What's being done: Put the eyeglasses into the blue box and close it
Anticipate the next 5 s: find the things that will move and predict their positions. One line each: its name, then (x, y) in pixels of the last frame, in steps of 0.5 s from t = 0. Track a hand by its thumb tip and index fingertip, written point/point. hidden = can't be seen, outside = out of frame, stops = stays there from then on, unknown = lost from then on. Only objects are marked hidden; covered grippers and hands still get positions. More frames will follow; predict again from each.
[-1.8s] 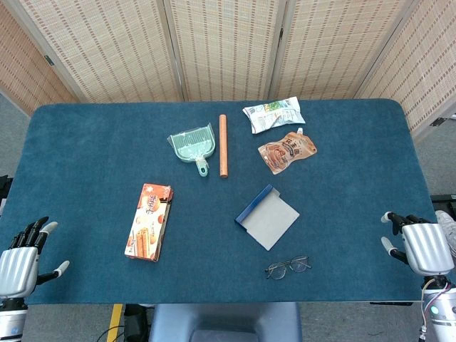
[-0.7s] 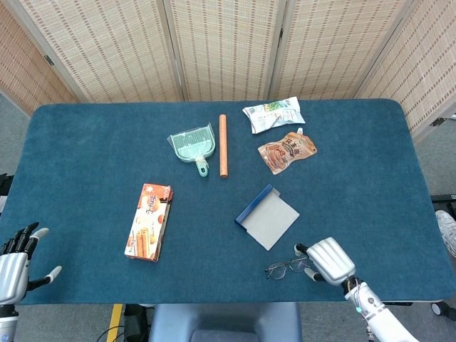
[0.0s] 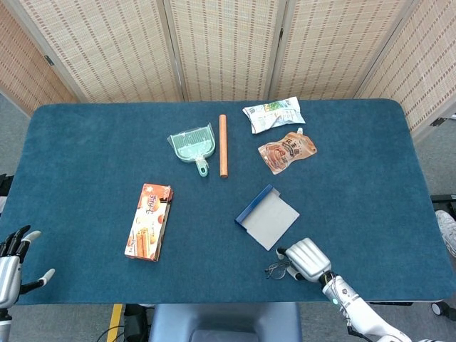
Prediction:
wire-rimmed eyeglasses: (288, 267) (288, 268) (287, 252) (281, 229) (271, 216) (266, 214) (263, 213) (258, 211) (255, 210) stops
right robot hand: (288, 268)/(280, 257) (286, 266)/(282, 260) (287, 252)/(283, 248) (282, 229)/(278, 223) (277, 220)/(260, 196) (281, 223)/(256, 184) (280, 217)/(255, 177) (273, 212)/(249, 171) (276, 217)/(259, 186) (290, 225)/(281, 208) (291, 224)/(282, 208)

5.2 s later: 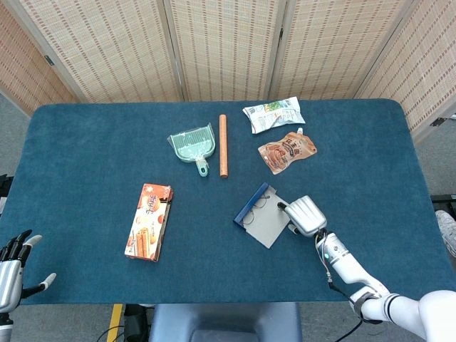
wire-rimmed eyeglasses: (254, 210) (253, 209) (247, 206) (244, 204) (248, 207) (267, 220) (269, 222) (269, 221) hidden hidden hidden
blue folding box with grey lining: (264, 215) (263, 214) (257, 210) (251, 206) (253, 208) (271, 220) (270, 222) stops
right robot hand: (289, 226)/(281, 209) (286, 224)/(276, 208) (280, 219)/(272, 206) (270, 215)/(261, 204) (268, 218)/(262, 209) (284, 228)/(277, 220) (277, 223)/(268, 213) (274, 221)/(257, 200) (281, 227)/(254, 193) (284, 235)/(260, 206) (282, 236)/(262, 216)

